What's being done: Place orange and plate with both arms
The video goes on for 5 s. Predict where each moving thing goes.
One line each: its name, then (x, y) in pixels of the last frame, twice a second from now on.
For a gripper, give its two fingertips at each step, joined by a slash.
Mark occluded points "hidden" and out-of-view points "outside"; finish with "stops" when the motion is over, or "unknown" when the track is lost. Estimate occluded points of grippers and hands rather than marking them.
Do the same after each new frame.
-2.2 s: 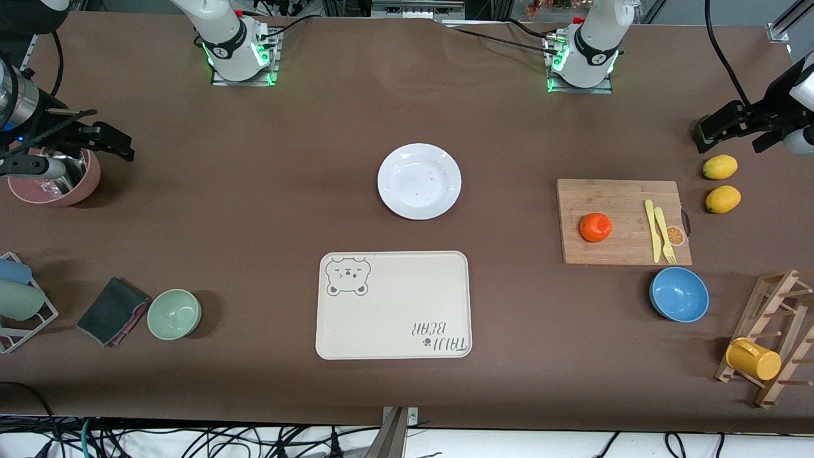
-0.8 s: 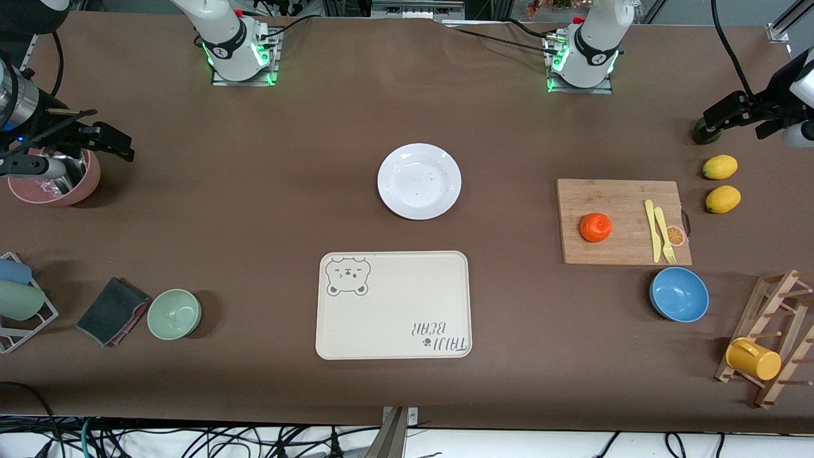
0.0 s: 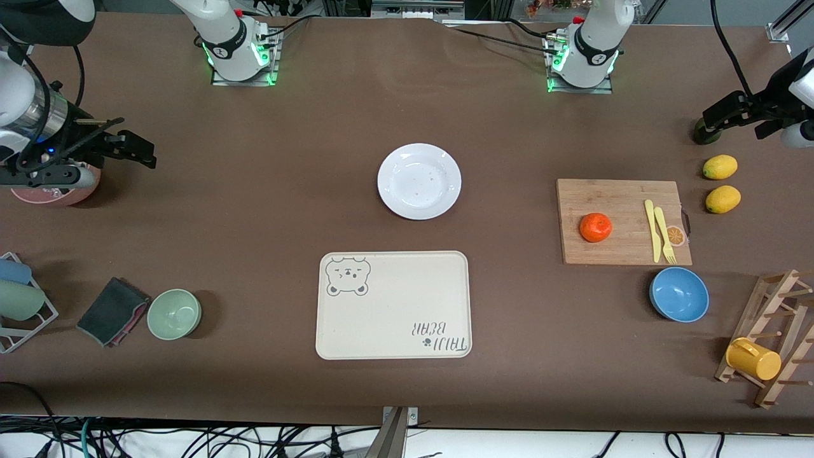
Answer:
orange: (595, 228) (595, 228) (595, 228) (595, 228) (595, 228) (595, 228) (595, 228) (595, 230) (572, 231) (546, 221) (524, 209)
robot's left gripper: (702, 135)/(754, 134) (705, 138)/(757, 136) (686, 153)/(734, 151) (649, 197)/(690, 195) (611, 211)/(647, 211) (584, 221)/(618, 222) (581, 227)/(613, 227) (584, 229)/(609, 229) (561, 232)/(587, 233) (519, 210)/(545, 212) (515, 209)/(541, 210)
robot's right gripper: (105, 164)/(153, 164) (109, 165)/(156, 164) (109, 165)/(157, 165) (109, 165)/(157, 165) (115, 166)/(163, 164) (124, 167)/(172, 164) stops

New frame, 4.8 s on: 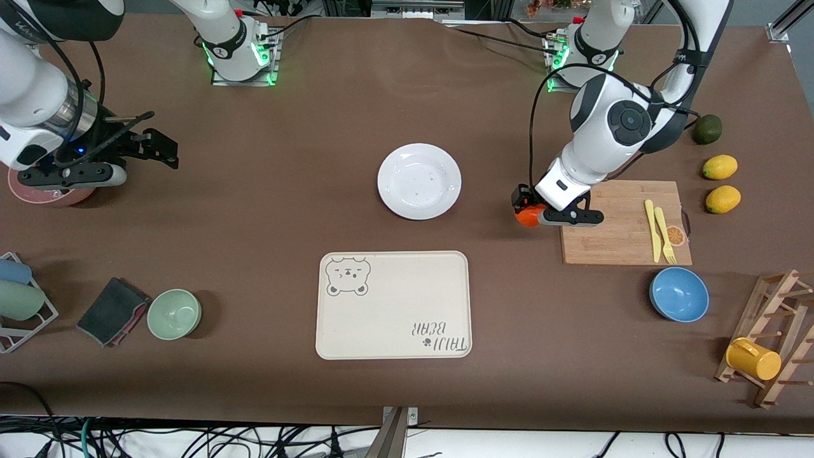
orange: (530, 212) (493, 195) (451, 179) (441, 180) (430, 181) (426, 182) (426, 182) (426, 182) (426, 182) (426, 182) (427, 194)
robot's left gripper: (517, 210)/(544, 211) (477, 189)/(503, 190) (423, 171)/(447, 168) (409, 175)/(432, 171) (412, 185)/(441, 179) (439, 208)/(471, 200) (559, 220)/(596, 217) (637, 169)/(682, 164) (686, 157)/(733, 148) (688, 164)/(734, 153) (691, 159)/(738, 148)
robot's right gripper: (127, 168)/(174, 165) (127, 168)/(175, 165) (127, 168)/(175, 165) (127, 168)/(175, 165) (132, 170)/(179, 167) (153, 172)/(200, 166) (257, 185)/(293, 178) (337, 180)/(366, 175) (360, 187)/(382, 178) (374, 190)/(391, 181) (389, 185)/(391, 184)

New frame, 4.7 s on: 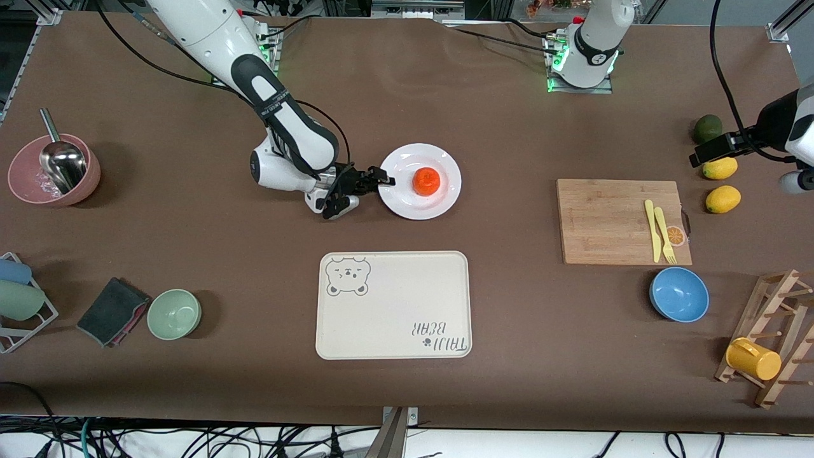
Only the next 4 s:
orange: (426, 182) (427, 203) (428, 223) (420, 260) (407, 304) stops
white plate: (418, 181) (418, 201) (418, 222) (410, 257) (397, 299) stops
robot's right gripper: (383, 187)/(394, 181) (391, 186)/(392, 185) (392, 208)/(393, 207) (371, 262)/(372, 262) (364, 292)/(365, 292) (360, 289)/(374, 285) (329, 285)/(358, 273) (237, 266)/(274, 252) (148, 210)/(195, 203)

